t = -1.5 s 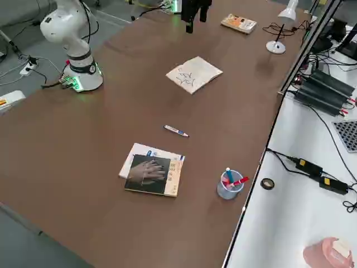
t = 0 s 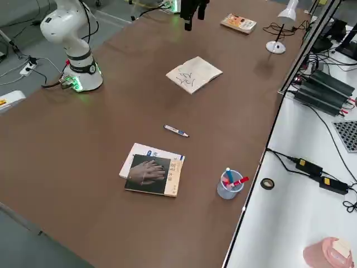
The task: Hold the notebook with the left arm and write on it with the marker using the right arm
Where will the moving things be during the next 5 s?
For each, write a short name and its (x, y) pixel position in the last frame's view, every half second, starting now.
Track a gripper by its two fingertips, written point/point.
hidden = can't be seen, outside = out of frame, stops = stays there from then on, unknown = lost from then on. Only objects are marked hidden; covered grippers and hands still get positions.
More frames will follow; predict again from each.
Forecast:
robot's left gripper: outside outside (211, 1)/outside (203, 21)/(209, 16) (197, 34)/(204, 28) (196, 45)/(202, 39) (193, 54)/(200, 49) (192, 58)/(200, 52) (196, 60)/(203, 54) (197, 62)/(204, 55) (199, 63)/(206, 57)

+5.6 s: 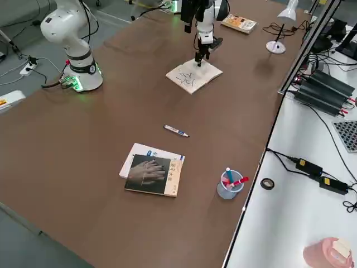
robot's right gripper: (186, 33)/(197, 23) (186, 33)/(197, 23) (186, 34)/(197, 24) (188, 36)/(198, 26) (191, 51)/(196, 39) (192, 75)/(193, 60) (195, 102)/(195, 87) (187, 122)/(190, 107) (182, 126)/(187, 112) (179, 131)/(183, 117) (177, 134)/(180, 120)

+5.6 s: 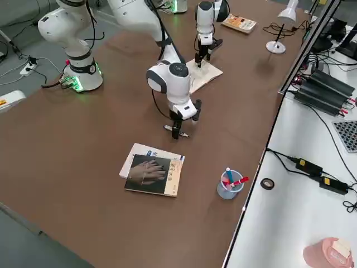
robot's right gripper: (176, 137)/(179, 123) (176, 138)/(179, 125) (177, 138)/(179, 125) (176, 138)/(178, 126) (177, 137)/(178, 130) (177, 137)/(177, 134) (176, 137)/(177, 134) (179, 126)/(180, 124) (181, 116)/(183, 114) (183, 106)/(185, 104) (189, 92)/(191, 90)

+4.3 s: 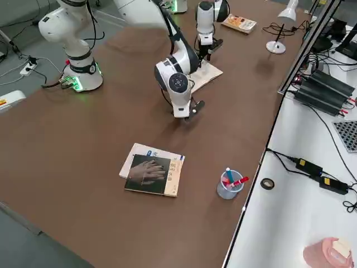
robot's right gripper: (181, 110)/(183, 108) (186, 98)/(189, 96) (193, 84)/(195, 82) (199, 70)/(202, 69) (202, 58)/(205, 58) (196, 59)/(199, 59) (191, 58)/(194, 58) (185, 59)/(188, 59) (181, 61)/(184, 61) (180, 65)/(183, 64) (175, 66)/(177, 66)

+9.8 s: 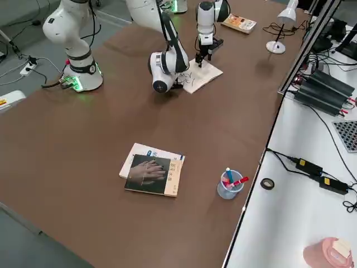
robot's right gripper: (174, 62)/(177, 62) (176, 62)/(178, 62) (177, 64)/(180, 64) (178, 66)/(181, 65) (178, 68)/(181, 67) (179, 69)/(181, 69) (179, 72)/(181, 71) (179, 72)/(181, 72) (179, 72)/(181, 71) (178, 71)/(181, 70) (179, 69)/(181, 68)

